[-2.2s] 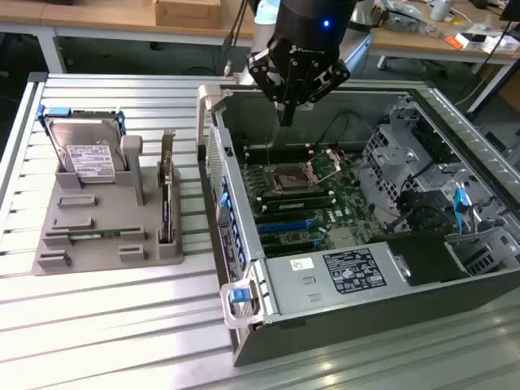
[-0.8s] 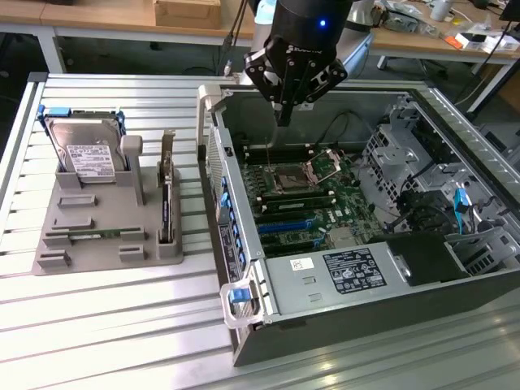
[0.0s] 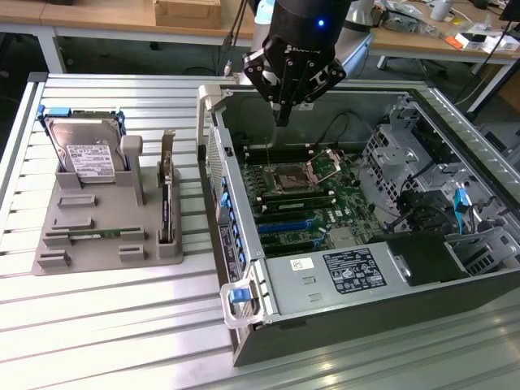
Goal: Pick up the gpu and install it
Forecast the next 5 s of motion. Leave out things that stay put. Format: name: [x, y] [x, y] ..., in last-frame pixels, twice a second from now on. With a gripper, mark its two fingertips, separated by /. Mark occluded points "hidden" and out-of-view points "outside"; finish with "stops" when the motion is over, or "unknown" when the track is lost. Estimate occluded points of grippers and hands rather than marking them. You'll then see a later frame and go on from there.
gripper: [280, 123]/[280, 123] [279, 123]/[278, 123] [277, 123]/[277, 123] [276, 123]/[275, 123] [274, 123]/[274, 123] [273, 123]/[272, 123] [271, 123]/[271, 123] [270, 123]/[269, 123] [268, 123]/[267, 123] stops

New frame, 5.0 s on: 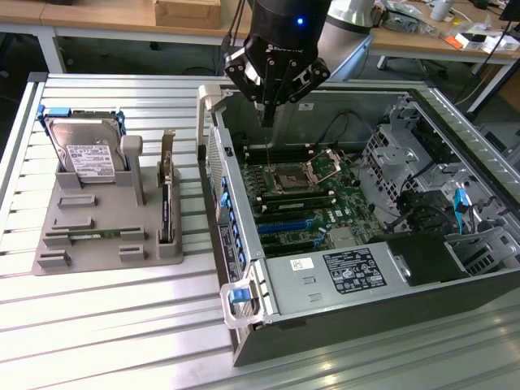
gripper: [265, 123]/[265, 123] [263, 123]/[263, 123] [261, 124]/[261, 124] [259, 124]/[259, 124] [256, 124]/[255, 124] [252, 124]/[252, 124] [247, 124]/[247, 124] [244, 124]/[244, 124] [243, 124]/[242, 124] [241, 124]/[241, 124] [238, 125]/[237, 125]

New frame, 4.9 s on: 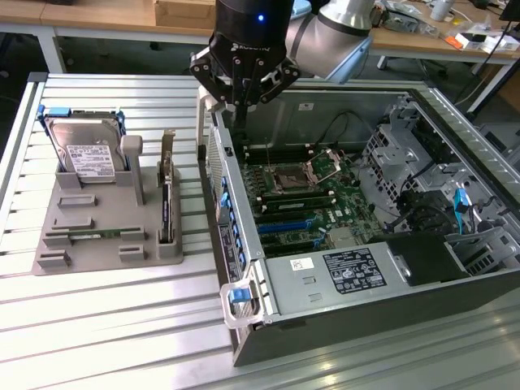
gripper: [239, 125]/[238, 125] [234, 125]/[234, 125] [231, 125]/[230, 125] [228, 125]/[227, 125] [225, 125]/[224, 125] [221, 125]/[221, 125] [217, 126]/[216, 126] [214, 126]/[214, 126] [212, 126]/[211, 126] [208, 126]/[208, 126] [206, 126]/[206, 126]

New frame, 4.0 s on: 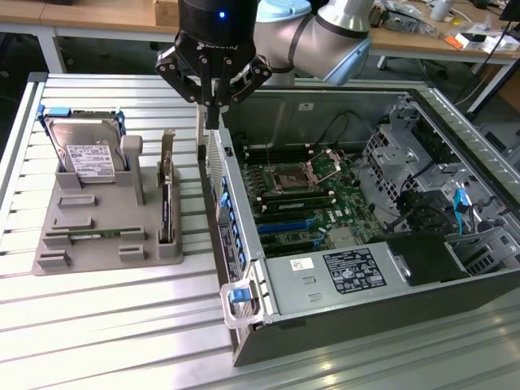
gripper: [212, 126]/[211, 126] [208, 126]/[208, 126] [206, 126]/[206, 126] [205, 126]/[205, 126] [205, 126]/[204, 126] [202, 127]/[202, 127] [199, 127]/[198, 127] [192, 127]/[191, 127] [189, 128]/[188, 128] stops

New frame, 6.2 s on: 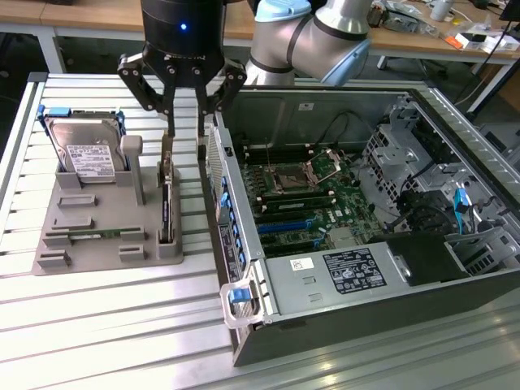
gripper: [199, 133]/[174, 133] [198, 136]/[172, 136] [195, 138]/[170, 138] [194, 140]/[168, 140] [193, 142]/[168, 142] [192, 143]/[167, 143] [191, 144]/[166, 145] [190, 146]/[165, 146] [189, 148]/[164, 148] [188, 150]/[163, 150] [186, 152]/[161, 152]

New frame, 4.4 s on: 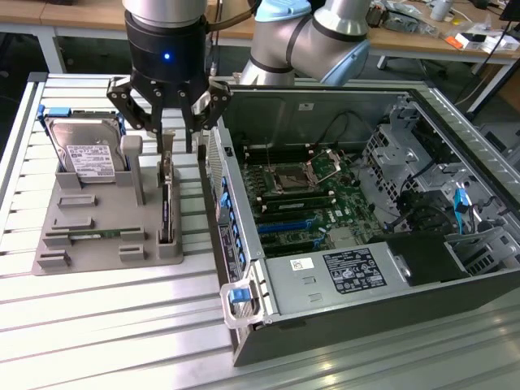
gripper: [188, 149]/[163, 150] [186, 151]/[162, 151] [185, 153]/[160, 153] [184, 155]/[159, 155] [184, 157]/[160, 157] [184, 159]/[160, 159] [184, 161]/[160, 161] [184, 163]/[160, 163] stops

